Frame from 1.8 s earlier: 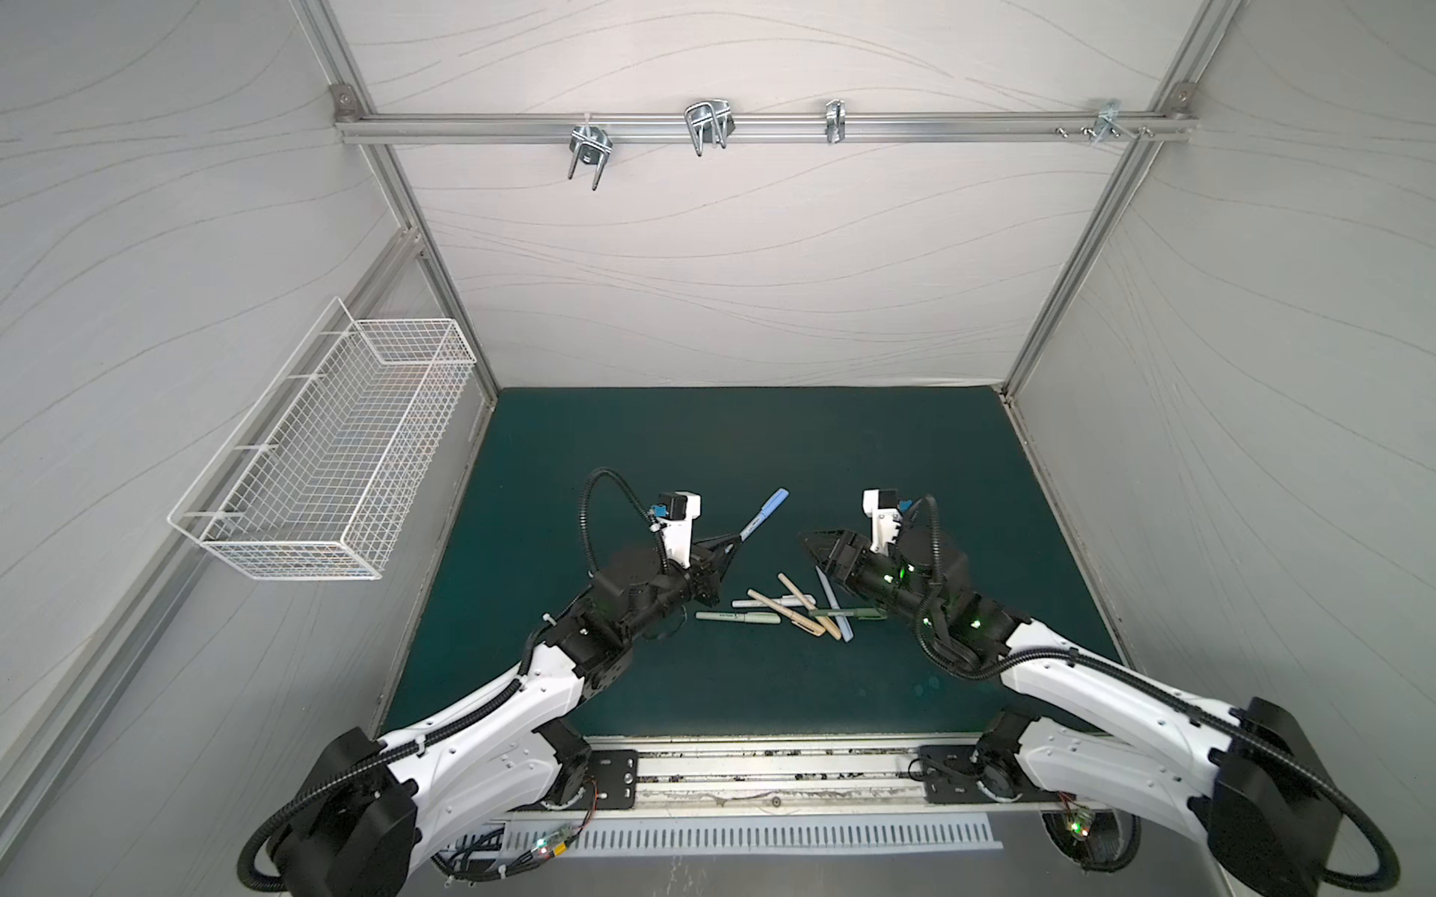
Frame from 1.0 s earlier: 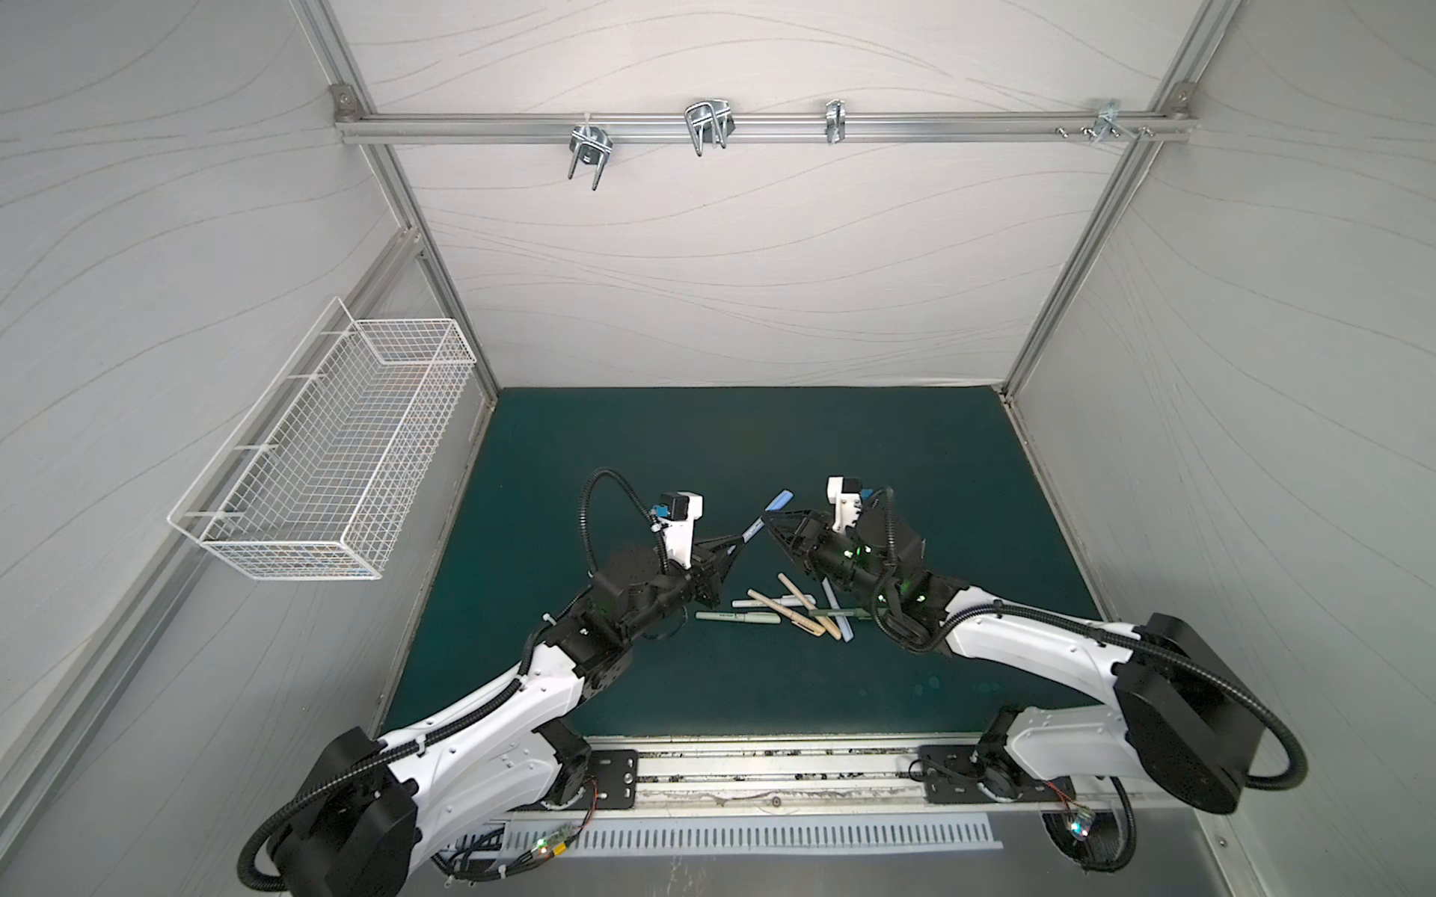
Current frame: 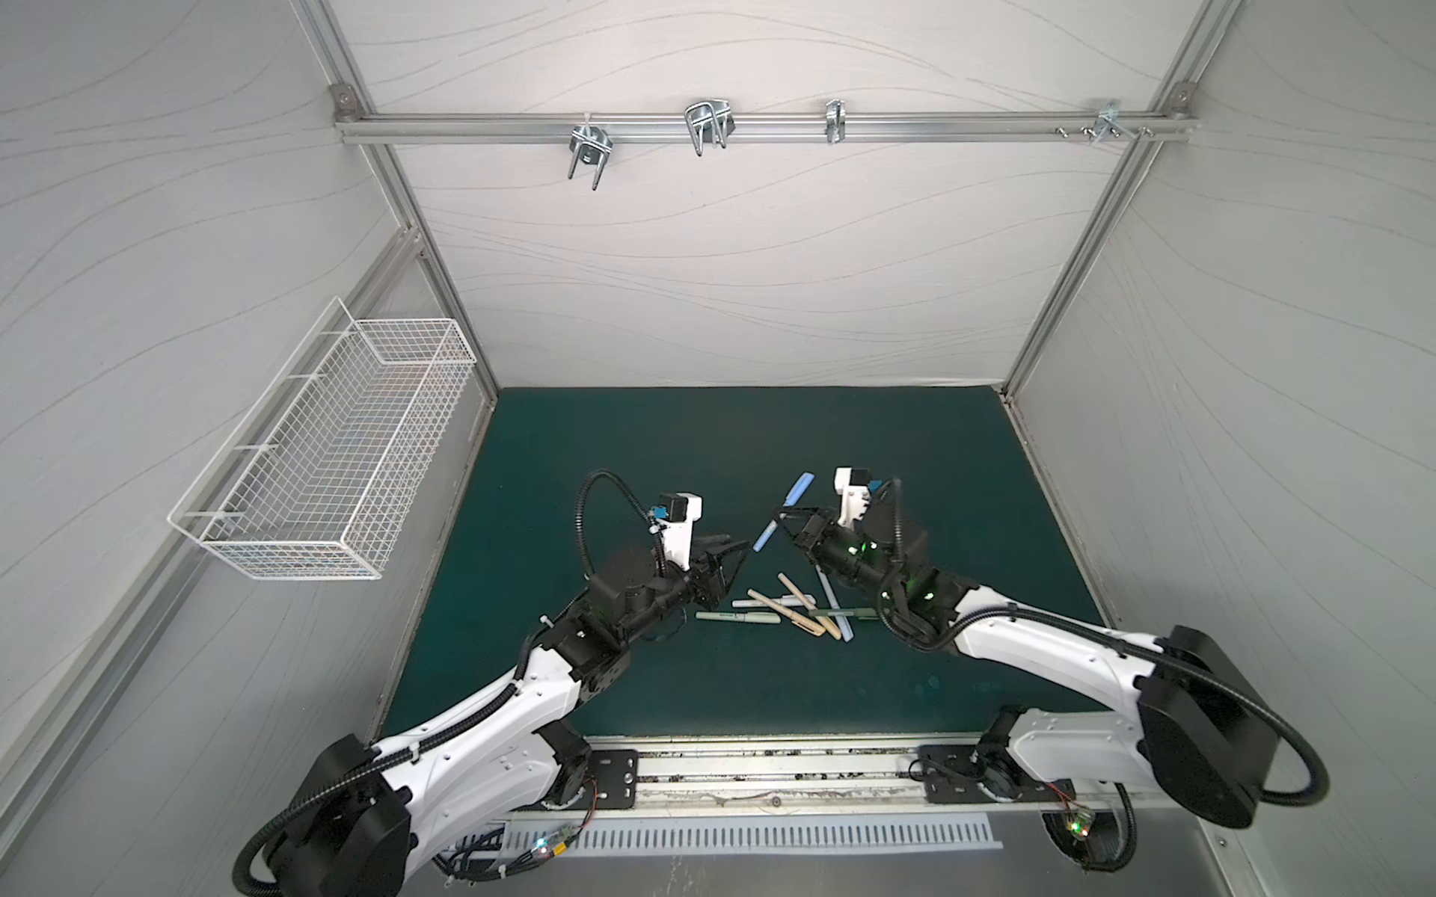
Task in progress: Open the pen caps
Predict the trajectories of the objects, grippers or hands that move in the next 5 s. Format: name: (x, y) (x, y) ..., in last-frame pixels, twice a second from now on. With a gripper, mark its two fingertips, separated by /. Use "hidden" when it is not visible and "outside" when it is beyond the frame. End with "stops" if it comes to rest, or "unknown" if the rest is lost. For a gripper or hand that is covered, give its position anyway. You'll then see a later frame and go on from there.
blue pen body: (779, 516) (809, 535) (816, 564) (807, 582) (796, 591) stops
blue pen cap: (799, 489) (813, 505) (812, 536) (801, 555) (788, 566) stops
left gripper: (740, 536)/(752, 545) (739, 538)/(753, 548) (746, 545)/(765, 562) (762, 557)/(782, 578) (772, 568)/(791, 588) (779, 576)/(794, 592) (777, 575)/(787, 586) stops
right gripper: (776, 511)/(774, 520) (805, 532)/(805, 543) (811, 562)/(811, 573) (801, 579)/(802, 590) (787, 589)/(790, 598) (776, 594)/(781, 603) (778, 590)/(781, 606) stops

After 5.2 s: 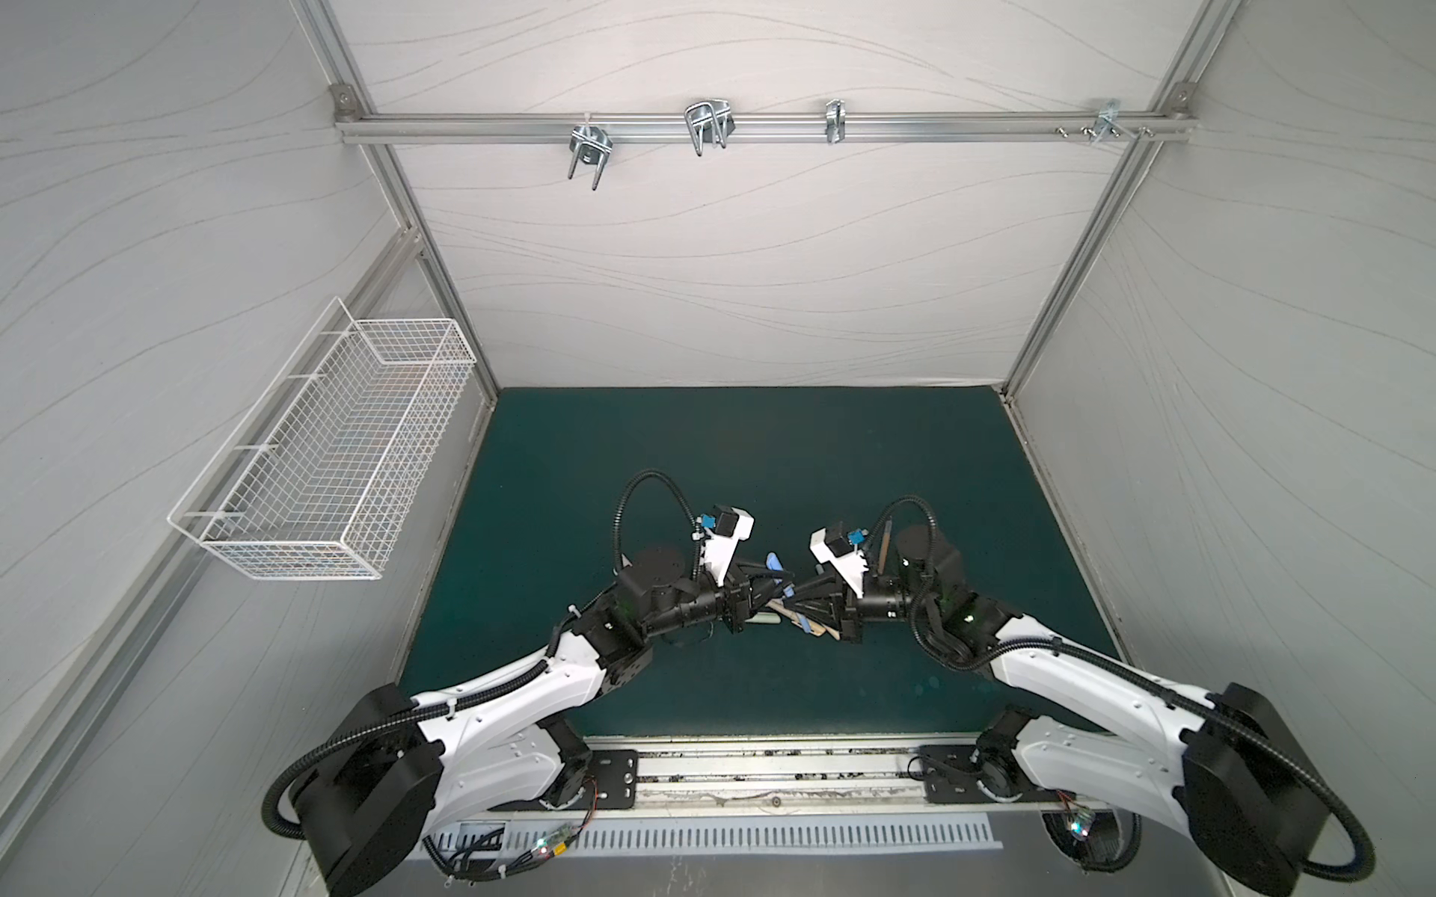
blue pen body: (790, 592) (779, 585) (767, 583) (765, 583) (764, 583) (764, 590) (781, 615) (806, 594) (848, 559) (915, 550) (935, 563)
blue pen cap: (779, 570) (764, 564) (750, 565) (745, 565) (741, 564) (730, 555) (702, 534) (687, 538) (671, 538) hidden hidden
left gripper: (783, 574)/(788, 583) (766, 567)/(773, 576) (752, 567)/(757, 576) (747, 567)/(753, 575) (744, 566)/(750, 574) (734, 557)/(739, 566) (715, 535)/(719, 542) (697, 540)/(702, 548) (679, 543)/(683, 552) (660, 545)/(666, 553) (645, 545)/(654, 552)
right gripper: (788, 590)/(785, 601) (771, 580)/(772, 592) (758, 579)/(761, 588) (756, 579)/(758, 588) (755, 578)/(757, 587) (756, 583)/(757, 593) (777, 608)/(777, 619) (803, 585)/(803, 597) (845, 552)/(846, 563) (910, 546)/(916, 553) (930, 561)/(939, 563)

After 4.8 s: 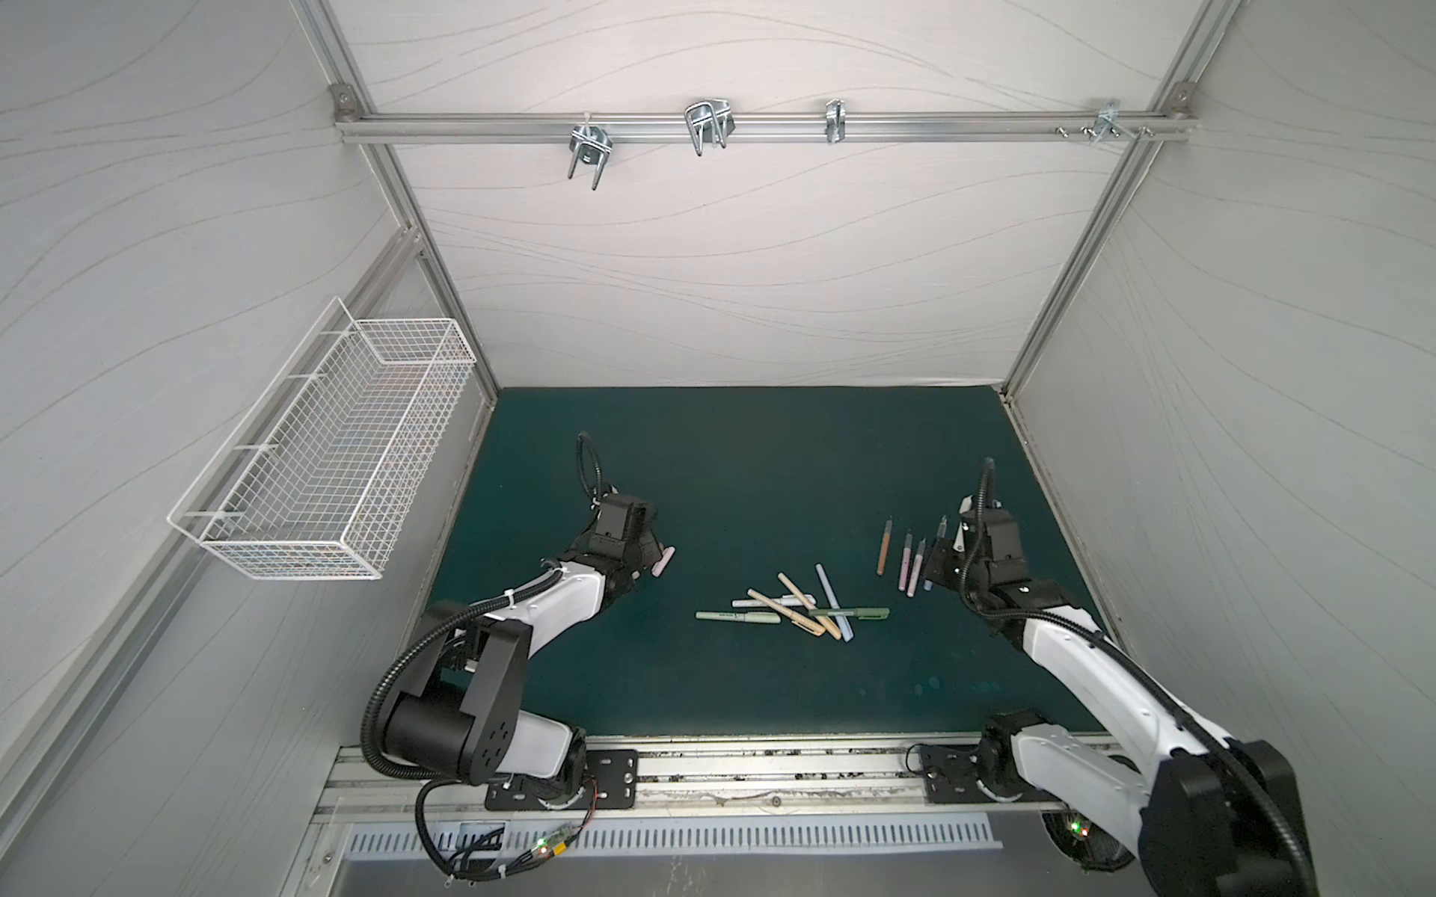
blue pen body: (936, 554) (933, 576) (933, 583) (929, 583) (924, 583) hidden hidden hidden (924, 583) stops
left gripper: (646, 545)/(655, 552) (644, 545)/(653, 552) (639, 543)/(657, 554) (657, 538)/(673, 554) (703, 535)/(716, 543) (710, 547)/(724, 556) (721, 564)/(732, 573) (739, 578)/(751, 590) (749, 583)/(760, 597) stops
right gripper: (931, 554)/(940, 556) (929, 572)/(938, 574) (927, 579)/(942, 581) (931, 567)/(949, 572) (903, 541)/(912, 559) (859, 557)/(867, 573) (825, 572)/(835, 588) (841, 573)/(854, 585) (838, 573)/(854, 582) (822, 575)/(841, 578) (817, 576)/(834, 575)

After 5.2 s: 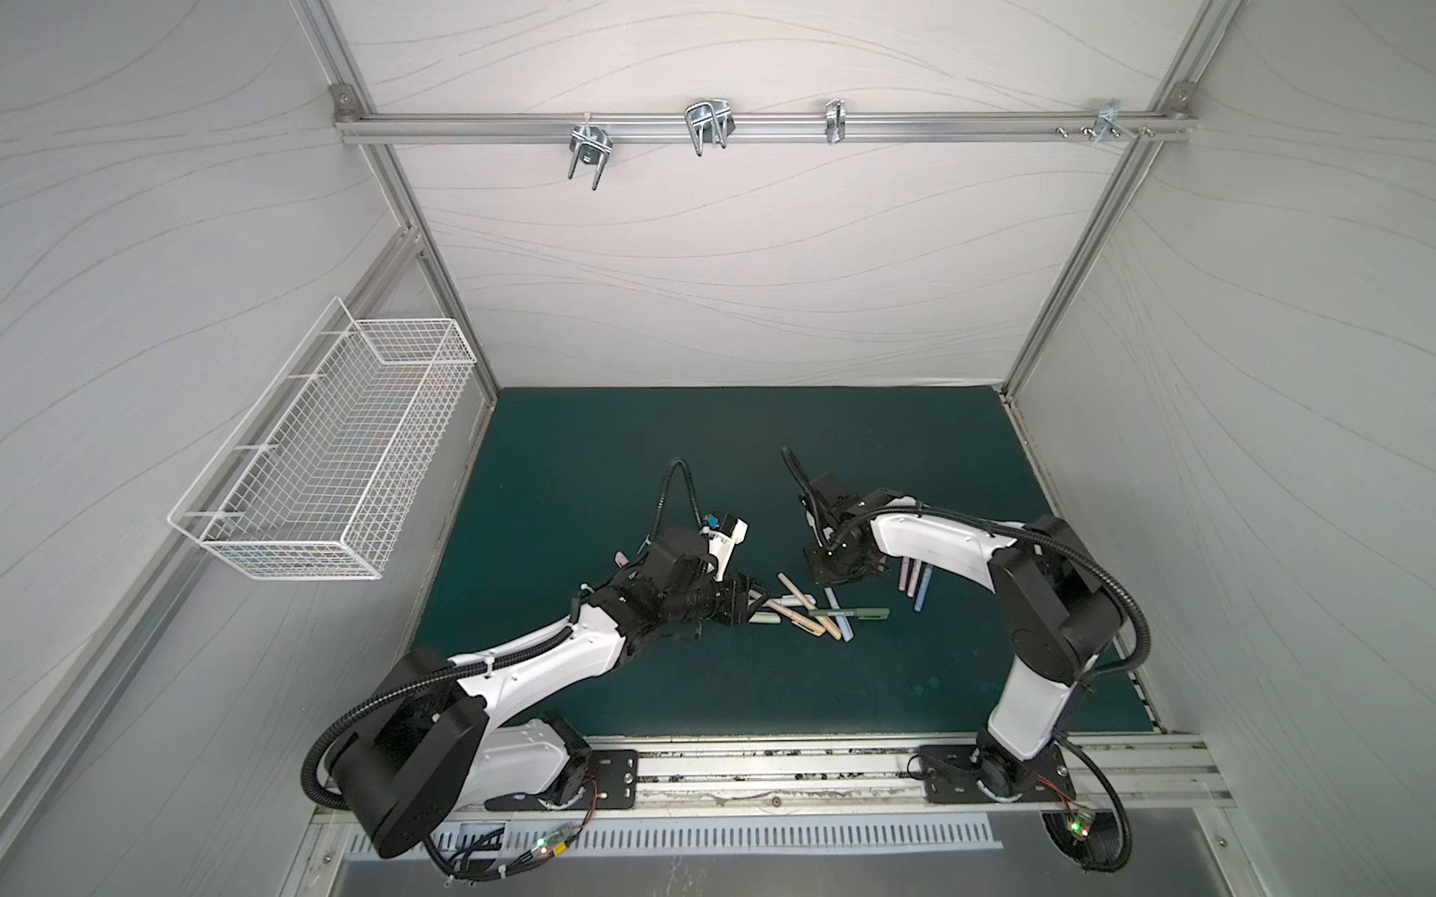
pale blue capped pen: (835, 603) (833, 597) (827, 569) (823, 526) (821, 526) (821, 546) (804, 559) (790, 566) (779, 562) (767, 556) (762, 552)
dark green pen: (848, 612) (849, 609) (855, 596) (867, 582) stops
left gripper: (756, 585)/(767, 599) (756, 585)/(767, 599) (756, 585)/(767, 599) (754, 583)/(766, 598) (761, 585)/(774, 603) (777, 592)/(793, 613) (783, 594)/(800, 616) (779, 596)/(795, 613) (767, 593)/(781, 605) (753, 588)/(764, 597) (746, 584)/(755, 591)
right gripper: (817, 576)/(832, 574) (817, 570)/(826, 568) (813, 541)/(822, 539) (815, 493)/(823, 496) (821, 492)/(823, 501) (827, 512)/(827, 521) (812, 526)/(810, 533) (795, 534)/(793, 543) (800, 551)/(800, 561) (811, 570)/(813, 582) (804, 572)/(806, 588)

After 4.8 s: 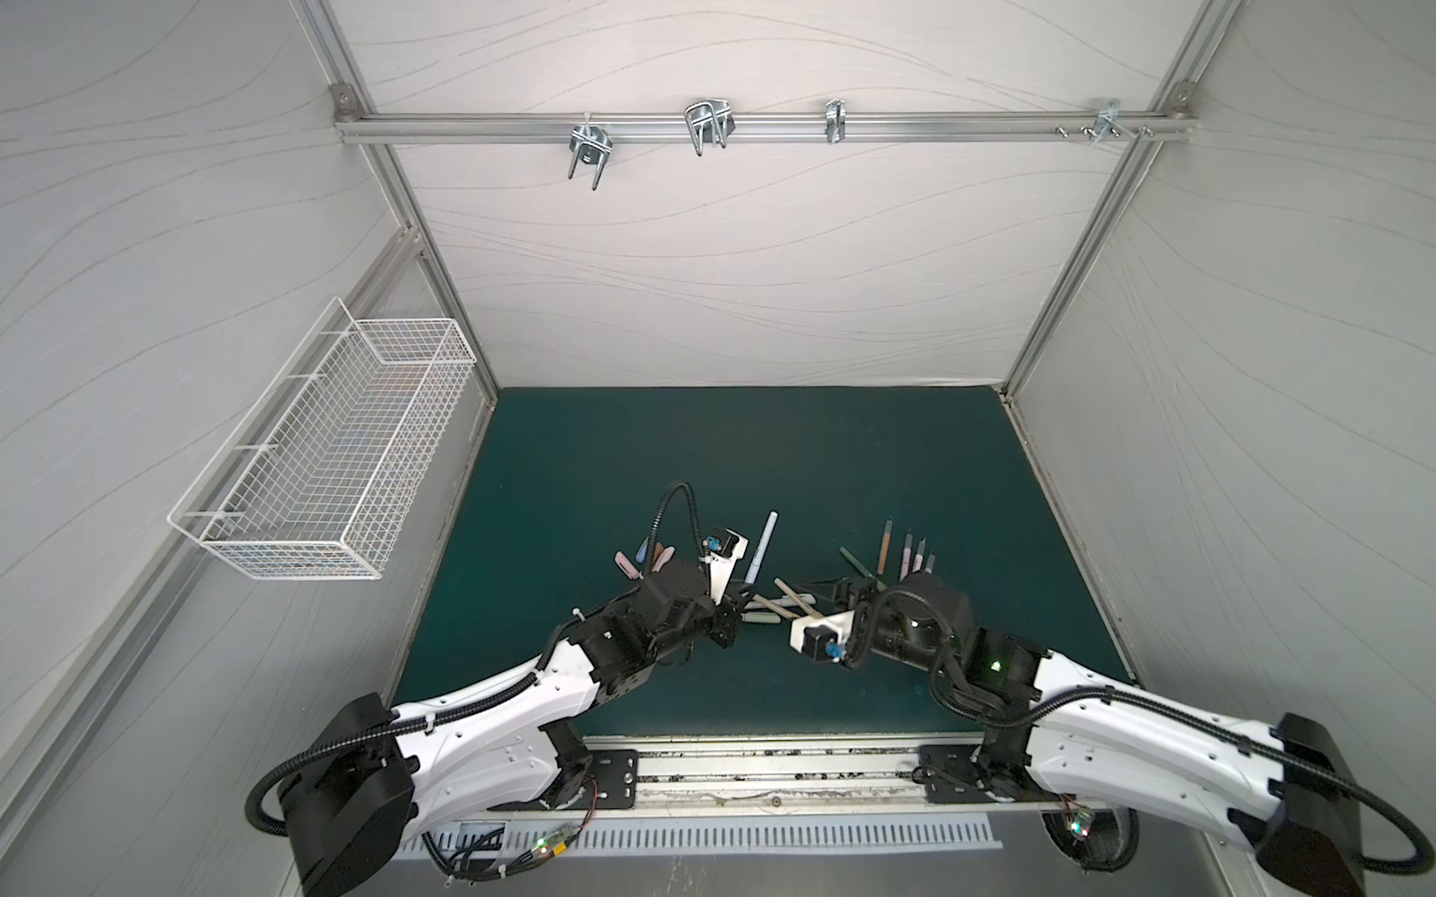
pale blue capped pen: (761, 552) (763, 552) (765, 552) (768, 553) (774, 560) (783, 558) (820, 541) (804, 562) (797, 567) (787, 579) (774, 594)
left gripper: (745, 585)/(754, 592) (747, 583)/(756, 590) (749, 583)/(758, 590) (745, 580)/(753, 591) (740, 574)/(747, 593) (734, 570)/(745, 592) (742, 577)/(751, 596) (759, 578)/(768, 592) (771, 576)/(783, 592) stops
right gripper: (817, 581)/(821, 594) (785, 558)/(783, 579) (763, 540)/(765, 558) (772, 538)/(769, 550) (784, 540)/(781, 552) (801, 540)/(797, 549) (831, 550)/(831, 561) (806, 574)/(806, 583) (797, 582)/(799, 591) (785, 596)/(788, 605) (762, 611)/(768, 623)

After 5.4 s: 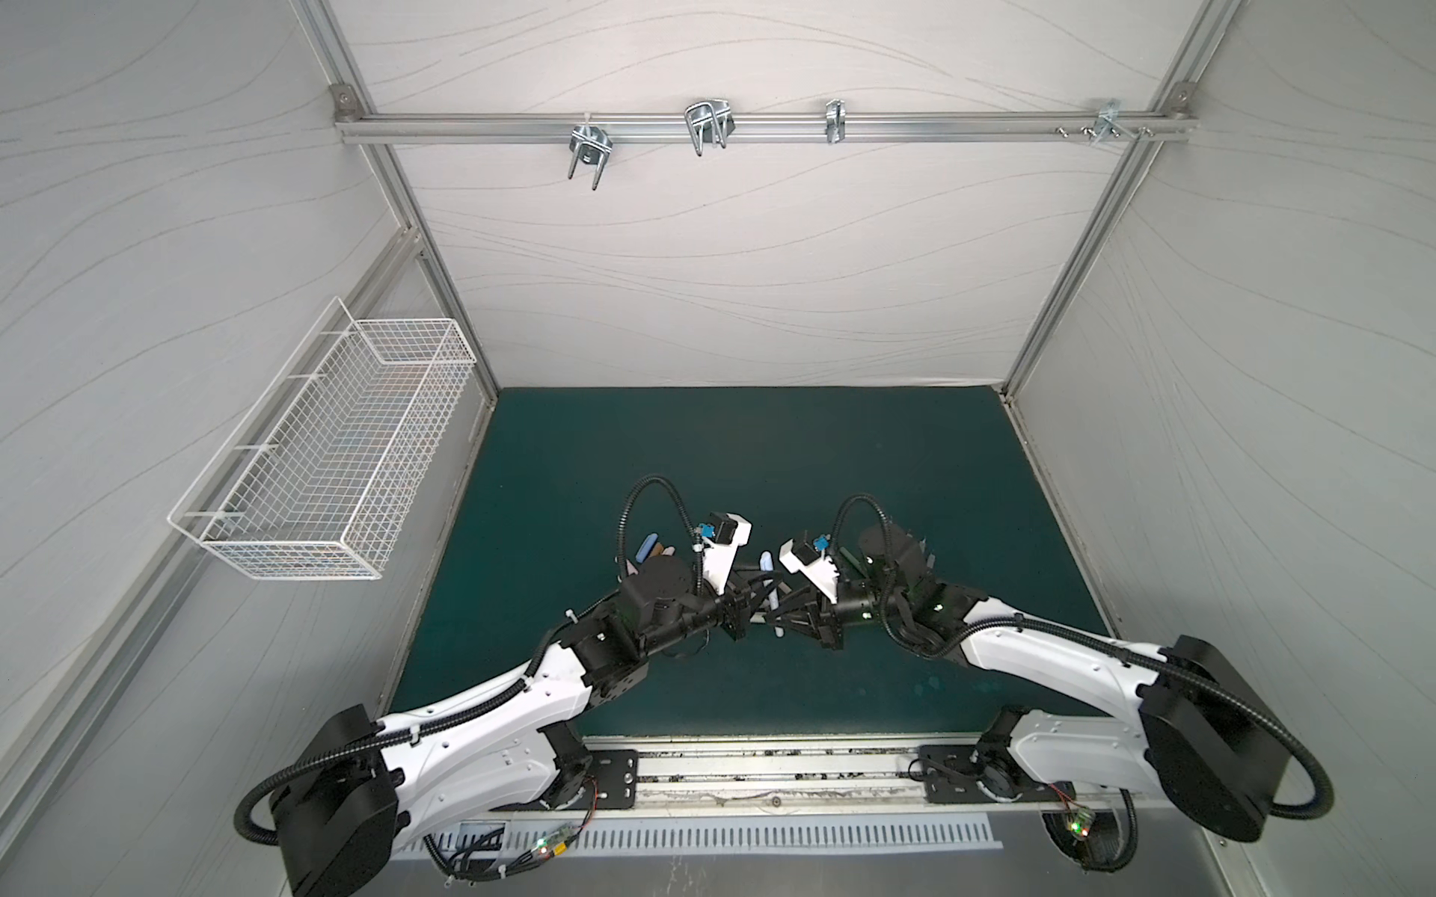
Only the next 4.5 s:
left gripper: (770, 572)/(776, 581) (762, 560)/(769, 567) (764, 557)/(771, 564) (769, 562)/(776, 570) (774, 567)/(781, 576) (767, 567)/(774, 576) (758, 565)/(763, 574) (749, 561)/(754, 570) (745, 563)/(749, 572) (738, 567)/(743, 576)
right gripper: (758, 605)/(761, 623) (772, 598)/(768, 620) (780, 594)/(772, 618) (778, 594)/(772, 614) (776, 594)/(772, 610) (772, 594)/(772, 605) (767, 590)/(770, 599) stops

